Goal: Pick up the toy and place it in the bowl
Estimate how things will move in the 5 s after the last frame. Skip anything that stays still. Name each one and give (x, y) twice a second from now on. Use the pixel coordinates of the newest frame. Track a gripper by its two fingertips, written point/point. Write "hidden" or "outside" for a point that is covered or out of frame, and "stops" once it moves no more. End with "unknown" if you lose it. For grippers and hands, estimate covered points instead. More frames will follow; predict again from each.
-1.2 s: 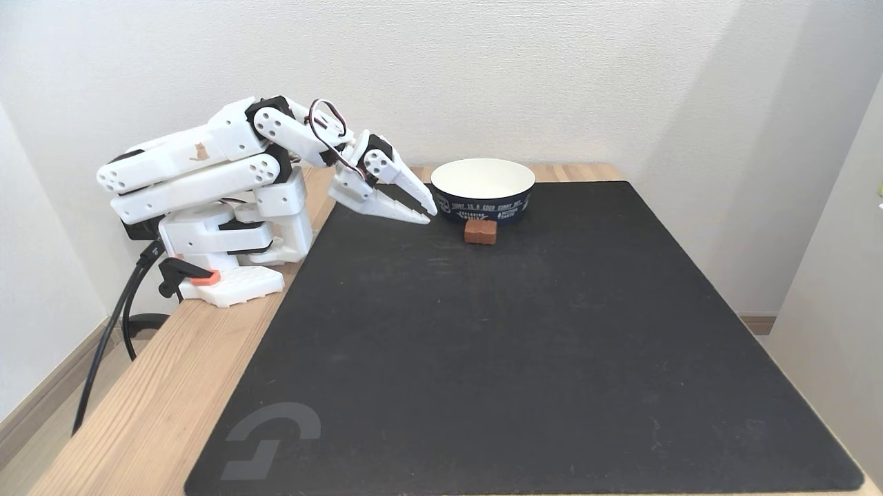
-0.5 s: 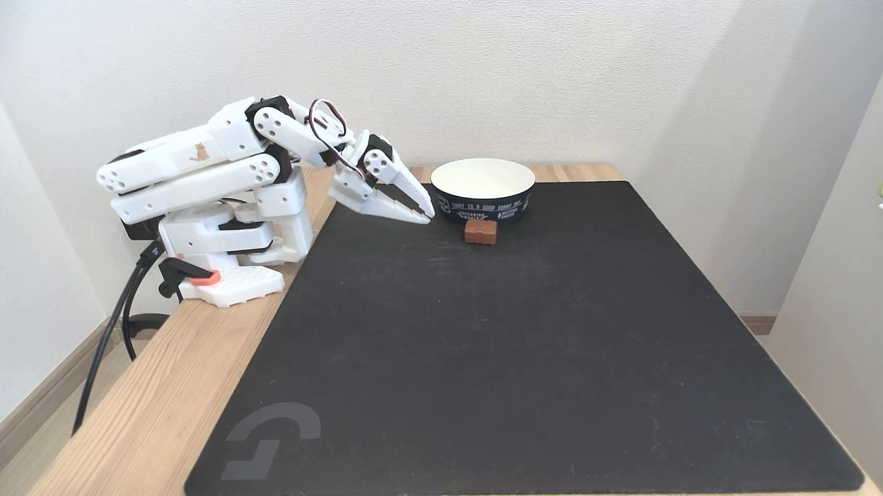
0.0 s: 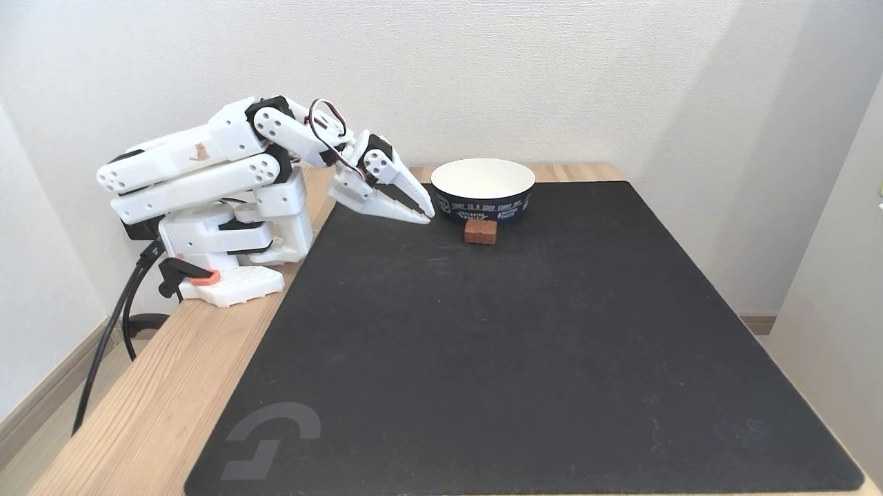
small brown block: (480, 231) (480, 231) (480, 231) (480, 231) (480, 231) (480, 231) (480, 231) (480, 231) (477, 230) (482, 216) (488, 198)
white robot gripper: (429, 222)/(433, 216) (429, 225)/(452, 211) (429, 229)/(472, 205) (431, 232)/(489, 203) (440, 233)/(498, 212) (449, 234)/(508, 222) (454, 234)/(512, 228) (456, 238)/(515, 233) (458, 238)/(499, 239) (464, 225)/(501, 224) (470, 208)/(509, 204)

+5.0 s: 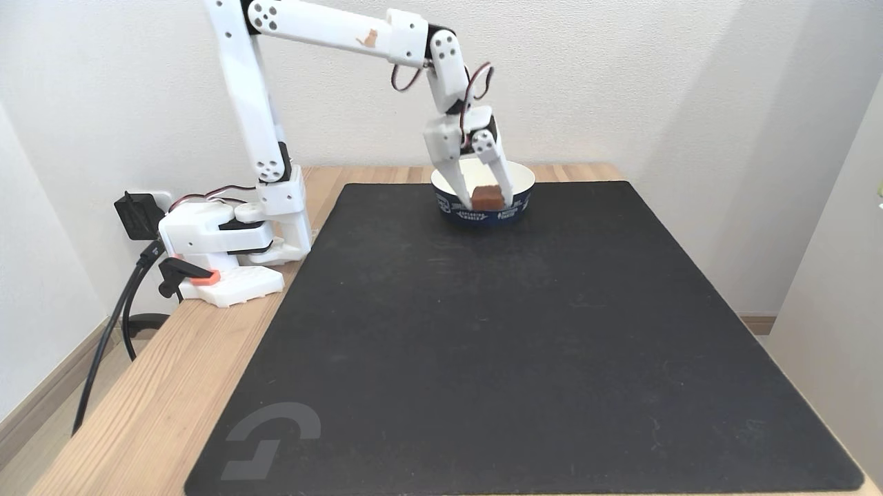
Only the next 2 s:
small brown block: (488, 198) (493, 105) (494, 147) (504, 196) (504, 196)
white robot gripper: (470, 208)/(509, 204) (479, 121)/(516, 102) (483, 163)/(515, 145) (487, 169)/(539, 135) (441, 190)/(454, 182)

